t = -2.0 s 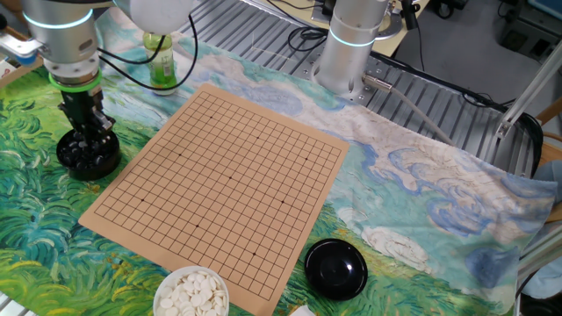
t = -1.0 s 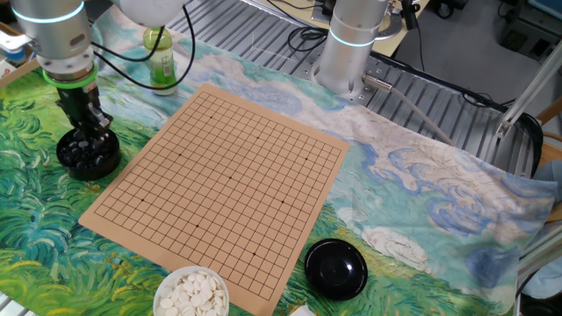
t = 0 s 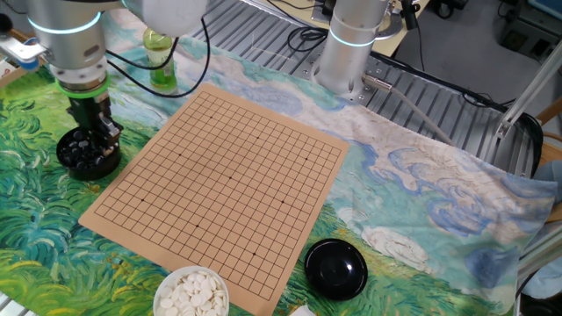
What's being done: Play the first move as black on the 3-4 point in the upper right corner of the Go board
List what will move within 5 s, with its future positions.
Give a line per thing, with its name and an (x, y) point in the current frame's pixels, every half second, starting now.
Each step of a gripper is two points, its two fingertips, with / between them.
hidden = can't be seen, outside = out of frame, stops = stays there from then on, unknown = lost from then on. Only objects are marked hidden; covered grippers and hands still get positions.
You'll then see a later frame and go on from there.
gripper: (105, 153)/(99, 148) (97, 150)/(91, 145) (103, 150)/(96, 146) (106, 153)/(100, 148) (107, 154)/(101, 150) (106, 152)/(100, 148) (107, 154)/(97, 147) (111, 155)/(94, 144) (104, 153)/(100, 150) (101, 146)/(100, 146) (100, 143)/(99, 142)

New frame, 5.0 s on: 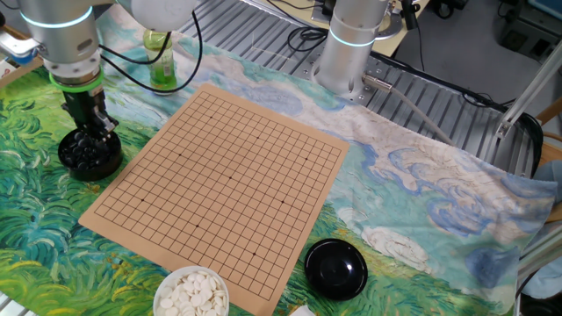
black Go stone: (100, 146) (96, 138) (93, 132) (96, 132) (103, 140) (110, 157) (114, 176) (120, 176) (123, 176) stops
gripper: (100, 146)/(99, 145) (96, 135)/(94, 134) (95, 128)/(94, 127) (103, 129)/(101, 128) (108, 141)/(106, 141) (115, 158)/(114, 157) (117, 177)/(116, 176) (122, 178)/(121, 177) stops

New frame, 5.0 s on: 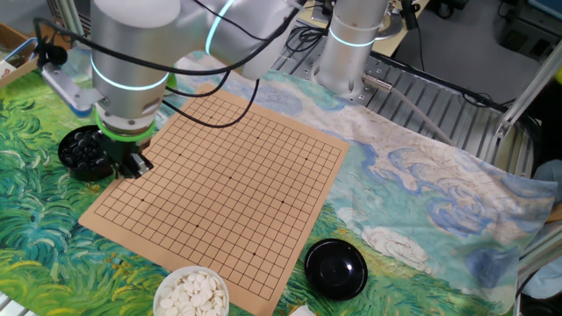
black Go stone: (126, 175) (125, 176) (121, 176) (119, 177) (116, 179) (115, 180) (115, 179) (116, 179) (117, 182) (119, 187) (126, 197)
gripper: (122, 177)/(121, 176) (121, 177)/(120, 176) (121, 178)/(120, 177) (119, 179)/(118, 178) (118, 180)/(117, 179) (119, 178)/(118, 177) (119, 179)/(118, 177) (118, 179)/(117, 178) (120, 178)/(119, 177) (120, 185)/(120, 184) (128, 195)/(127, 193)

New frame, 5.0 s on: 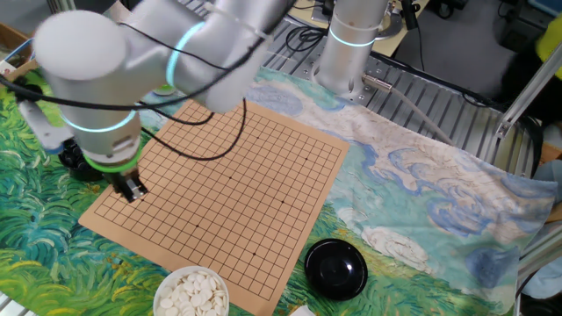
black Go stone: (126, 197) (128, 199) (133, 201) (135, 202) (137, 202) (140, 201) stops

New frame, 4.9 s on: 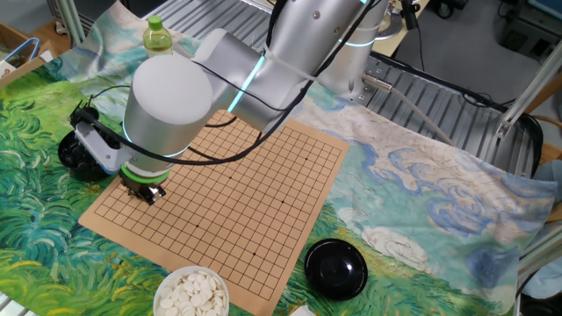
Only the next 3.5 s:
gripper: (134, 193)/(132, 192) (133, 195)/(132, 194) (135, 197)/(132, 193) (138, 200)/(129, 187) (131, 187)/(122, 175) (120, 165)/(120, 165) (112, 154)/(112, 154) (114, 148)/(114, 148)

